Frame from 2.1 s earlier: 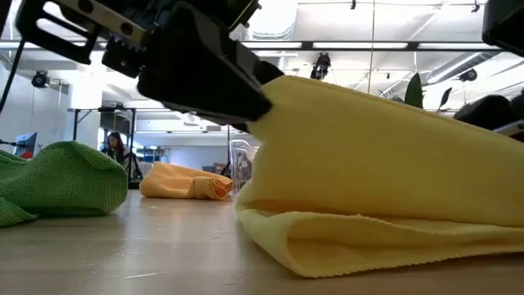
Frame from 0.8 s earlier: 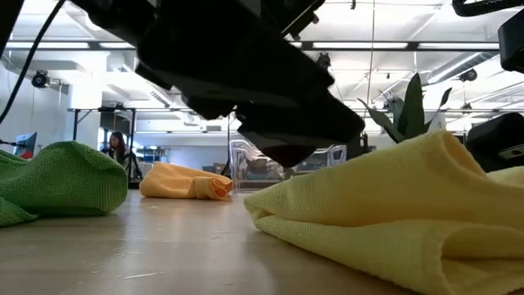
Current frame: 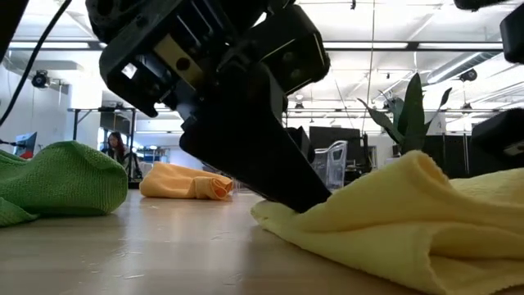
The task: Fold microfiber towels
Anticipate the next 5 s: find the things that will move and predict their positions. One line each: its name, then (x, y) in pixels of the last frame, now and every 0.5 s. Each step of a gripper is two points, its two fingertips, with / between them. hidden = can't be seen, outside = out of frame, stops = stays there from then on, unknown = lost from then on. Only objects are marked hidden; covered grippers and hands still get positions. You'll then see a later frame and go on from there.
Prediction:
yellow microfiber towel: (426, 226) (418, 225) (412, 219) (377, 209) (329, 198) (329, 198) (327, 198) (316, 197) (305, 195) stops
robot's left gripper: (340, 218)/(333, 208) (315, 238)/(304, 234) (313, 233)/(304, 229) (260, 223)/(244, 226) (257, 149)/(250, 149) (273, 154)/(265, 155) (274, 182)/(264, 185) (258, 191)/(248, 189) (289, 140)/(281, 131) (287, 163)/(281, 164) (269, 192)/(263, 192)
robot's right gripper: outside outside (448, 180)/(431, 184) (405, 204)/(396, 204) (353, 170)/(352, 172) (345, 131)/(347, 139) (364, 141)/(367, 148) (394, 205)/(396, 207) (350, 177)/(352, 178) (355, 171)/(359, 173) (360, 196)/(363, 196)

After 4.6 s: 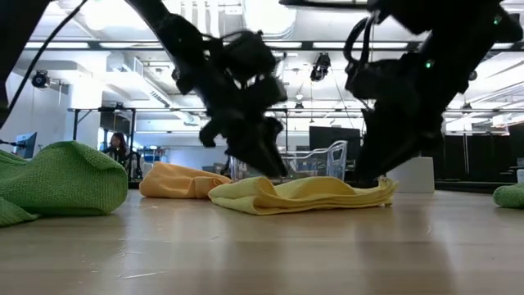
yellow microfiber towel: (303, 195) (303, 198) (341, 199) (350, 199) (350, 199) (350, 199) (350, 199) (351, 199) (352, 199) (356, 199) (323, 192)
robot's left gripper: (282, 173)/(277, 175) (267, 193)/(261, 193) (283, 155)/(278, 151) (268, 155)/(272, 140) (255, 170)/(261, 154) (271, 179)/(279, 164) (252, 200)/(263, 186) (258, 209)/(269, 197) (270, 212)/(278, 203) (278, 199)/(278, 199) (285, 164)/(285, 164)
robot's right gripper: (356, 179)/(360, 181) (357, 197)/(360, 196) (345, 167)/(347, 167) (378, 164)/(393, 176) (370, 183)/(395, 201) (360, 186)/(384, 204) (355, 185)/(378, 203) (355, 185)/(378, 203) (358, 188)/(377, 202) (368, 196)/(369, 196) (350, 174)/(350, 174)

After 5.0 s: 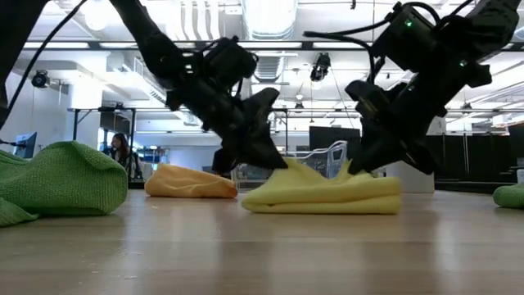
yellow microfiber towel: (323, 192) (308, 188) (307, 189) (307, 189) (308, 189) (312, 187) (313, 180) (312, 172) (318, 173) (322, 174) (323, 175)
robot's left gripper: (285, 164)/(285, 164) (283, 158)/(283, 158) (282, 160)/(282, 160) (282, 160)/(282, 160) (282, 160)/(282, 160) (283, 157)/(283, 157) (282, 146)/(282, 146) (280, 141)/(280, 141) (274, 128)/(274, 129) (277, 111)/(276, 104) (316, 139)/(316, 138)
robot's right gripper: (350, 174)/(350, 174) (364, 182)/(364, 182) (356, 177)/(370, 187) (348, 196)/(362, 204) (350, 204)/(351, 204) (347, 185)/(348, 185) (344, 155)/(344, 155) (348, 136)/(348, 136) stops

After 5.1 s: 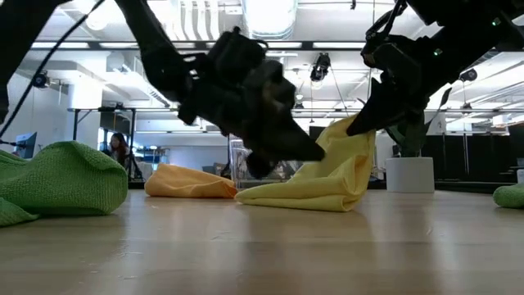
yellow microfiber towel: (323, 175) (322, 169) (321, 163) (320, 161) (321, 164) (321, 166) (320, 175) (320, 179) (321, 183) (322, 188) (325, 187)
robot's left gripper: (323, 153)/(323, 153) (322, 176)/(322, 176) (322, 191)/(322, 191) (303, 138)/(303, 138) (255, 112)/(255, 112) (250, 121)/(250, 121) (251, 120)/(251, 120) (275, 102)/(275, 102) (325, 126)/(325, 126) (285, 178)/(285, 178) (281, 186)/(281, 186)
robot's right gripper: (348, 135)/(348, 135) (338, 119)/(338, 119) (335, 115)/(335, 115) (333, 109)/(333, 109) (336, 108)/(336, 108) (324, 124)/(324, 124) (347, 148)/(347, 148) (357, 167)/(357, 167) (358, 175)/(358, 175) (358, 175)/(358, 175) (351, 145)/(349, 145)

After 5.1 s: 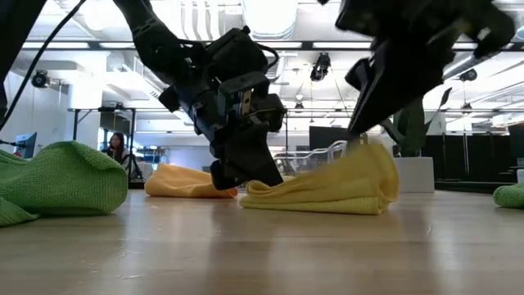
yellow microfiber towel: (325, 187) (323, 188) (323, 188) (318, 190) (313, 191) (308, 193) (308, 193) (309, 193) (316, 192) (323, 190) (323, 190)
robot's left gripper: (281, 183)/(281, 183) (292, 141)/(292, 141) (291, 175)/(291, 175) (282, 196)/(281, 196) (273, 177)/(264, 176) (271, 150)/(262, 148) (250, 172)/(241, 170) (253, 184)/(247, 182) (254, 199)/(252, 198) stops
robot's right gripper: (355, 131)/(352, 132) (337, 148)/(339, 152) (323, 163)/(334, 170) (352, 199)/(359, 200) (388, 176)/(391, 179) (322, 149)/(332, 158) (307, 161)/(318, 176) (315, 189)/(326, 203) (313, 192)/(324, 207) (323, 201)/(325, 205) (318, 193)/(318, 193)

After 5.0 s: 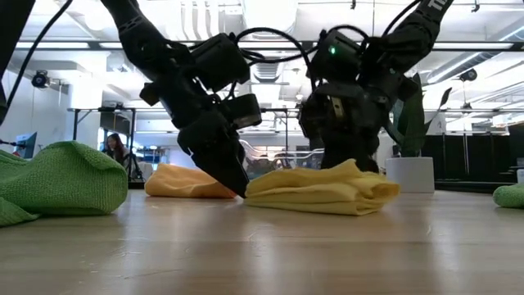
yellow microfiber towel: (323, 190) (306, 139) (283, 115) (261, 138) (256, 164) (256, 169) (255, 169) (255, 169) (256, 169) (261, 171) (269, 175)
robot's left gripper: (251, 197)/(250, 196) (242, 137)/(244, 134) (201, 70)/(206, 65) (190, 81)/(194, 78) (191, 83)/(193, 81) (191, 83)/(193, 81) (192, 83)/(194, 80) (192, 82)/(194, 81) (193, 82)/(195, 80) (196, 80)/(198, 78) (206, 89)/(208, 87)
robot's right gripper: (318, 193)/(318, 193) (305, 125)/(305, 125) (282, 94)/(282, 94) (261, 127)/(261, 127) (258, 149)/(258, 149) (253, 146)/(253, 146) (253, 131)/(254, 132) (258, 159)/(259, 159) (263, 168)/(264, 169) (260, 155)/(271, 161) (267, 143)/(274, 146)

